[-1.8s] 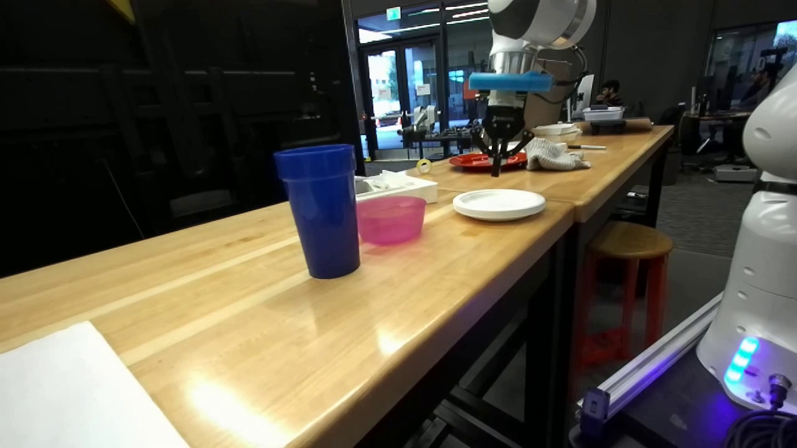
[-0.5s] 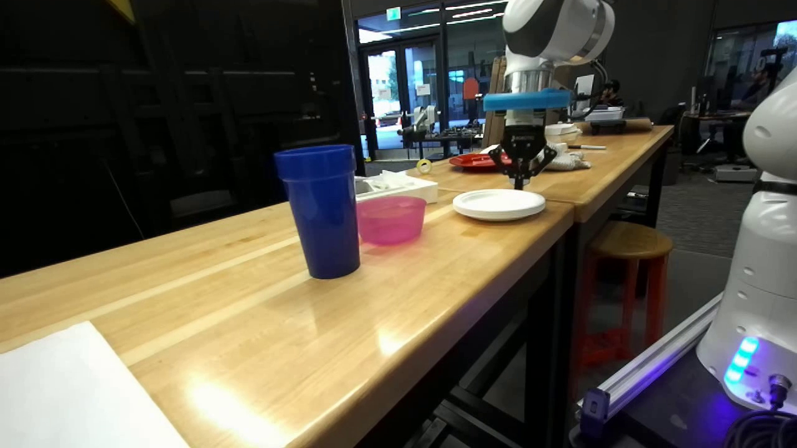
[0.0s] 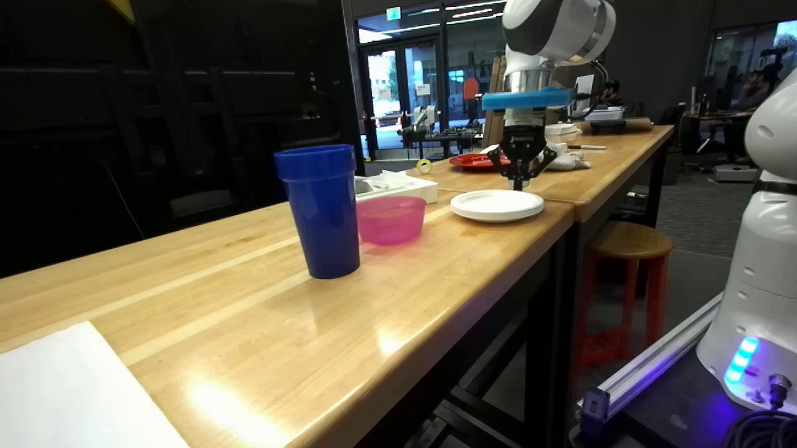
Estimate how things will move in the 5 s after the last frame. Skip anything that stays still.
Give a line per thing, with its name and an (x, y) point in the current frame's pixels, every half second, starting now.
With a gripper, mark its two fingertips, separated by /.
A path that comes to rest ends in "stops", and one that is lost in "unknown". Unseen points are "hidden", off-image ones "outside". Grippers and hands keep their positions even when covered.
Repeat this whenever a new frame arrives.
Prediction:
white paper plate: (497, 205) (492, 208) (487, 210) (479, 214) (473, 217) stops
gripper: (518, 201)/(517, 201) (518, 201)/(518, 201) (512, 200)/(512, 200) (500, 202)/(499, 202) (487, 206)/(487, 206) (484, 196)/(464, 192) (479, 163)/(439, 154) (465, 144)/(421, 135) (459, 150)/(414, 141) (458, 155)/(411, 148) (455, 158)/(407, 152)

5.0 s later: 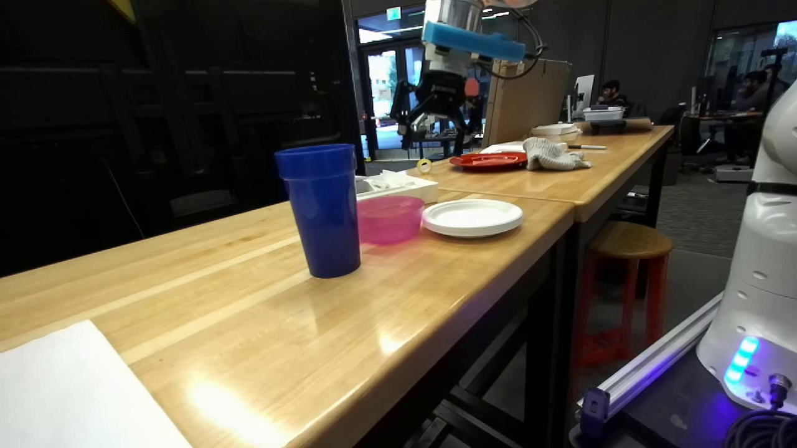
gripper: (455, 158)/(407, 152) (455, 159)/(407, 153) (455, 159)/(408, 153) (455, 159)/(408, 153) (450, 166)/(403, 161) (440, 178)/(392, 175) (443, 186)/(396, 185) (452, 188)/(408, 192) (443, 184)/(400, 188) (434, 191)/(395, 198) (428, 201)/(396, 208)

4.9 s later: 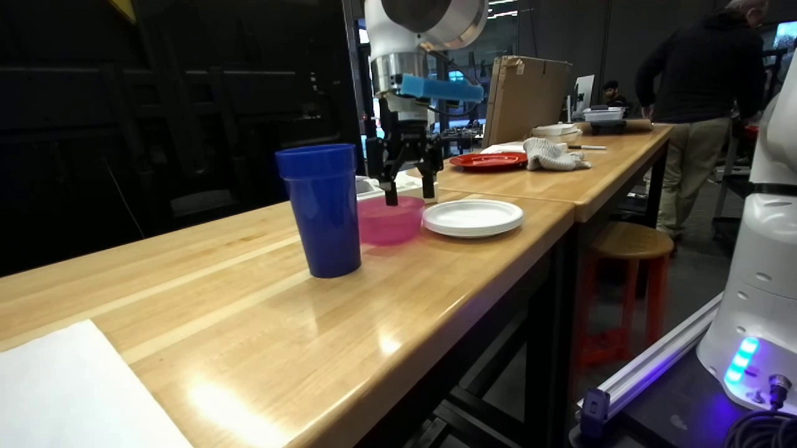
pink plastic bowl: (389, 219) (389, 218) (392, 207) (396, 190) (401, 173) (420, 159) (439, 154) (459, 161) (473, 169) (481, 175) (488, 180)
gripper: (429, 199)/(395, 206) (420, 210)/(407, 213) (411, 207)/(410, 207) (420, 196)/(418, 197) (429, 171)/(427, 171) (447, 155)/(445, 154) (467, 155)/(465, 155) (486, 164)/(485, 164) (501, 172)/(499, 172) (511, 178)/(509, 178) (517, 183)/(508, 181)

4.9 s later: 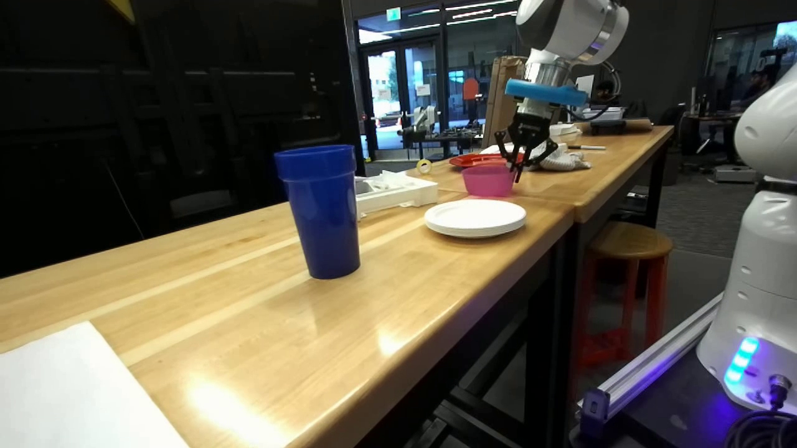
gripper: (516, 183)/(510, 181) (524, 184)/(497, 178) (518, 178)/(477, 168) (505, 160)/(464, 149) (487, 139)/(445, 125) (464, 137)/(423, 121) (440, 145)/(399, 124) (434, 147)/(393, 126) (435, 155)/(393, 139) (448, 179)/(412, 182) (452, 180)/(417, 184)

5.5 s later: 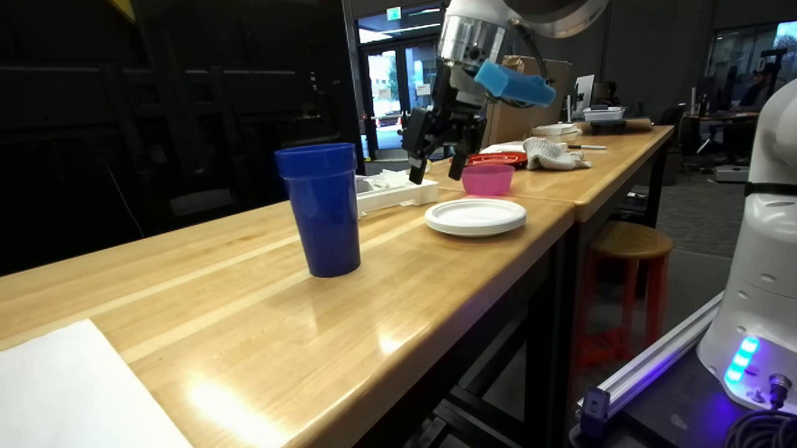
gripper: (452, 181)/(417, 185) (452, 181)/(417, 185) (452, 181)/(417, 185) (452, 181)/(417, 185) (453, 181)/(417, 185) (473, 201)/(440, 217) (474, 198)/(442, 221) (477, 165)/(443, 188) (501, 156)/(482, 193) (523, 153)/(516, 196) (508, 124)/(508, 173)

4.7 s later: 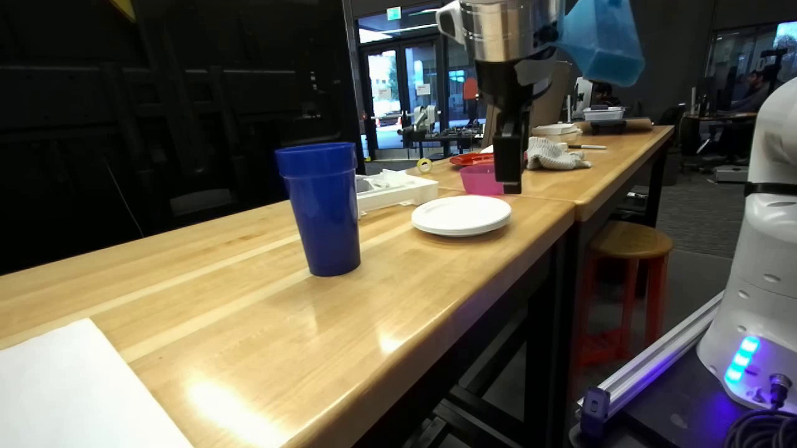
gripper: (519, 147)/(513, 191) (498, 105)/(505, 158) (481, 75)/(508, 129) (482, 71)/(529, 113) (497, 55)/(554, 87) (473, 41)/(529, 75) (436, 56)/(498, 81) (427, 93)/(487, 96) (399, 106)/(452, 100) (369, 93)/(419, 91) (375, 94)/(429, 97)

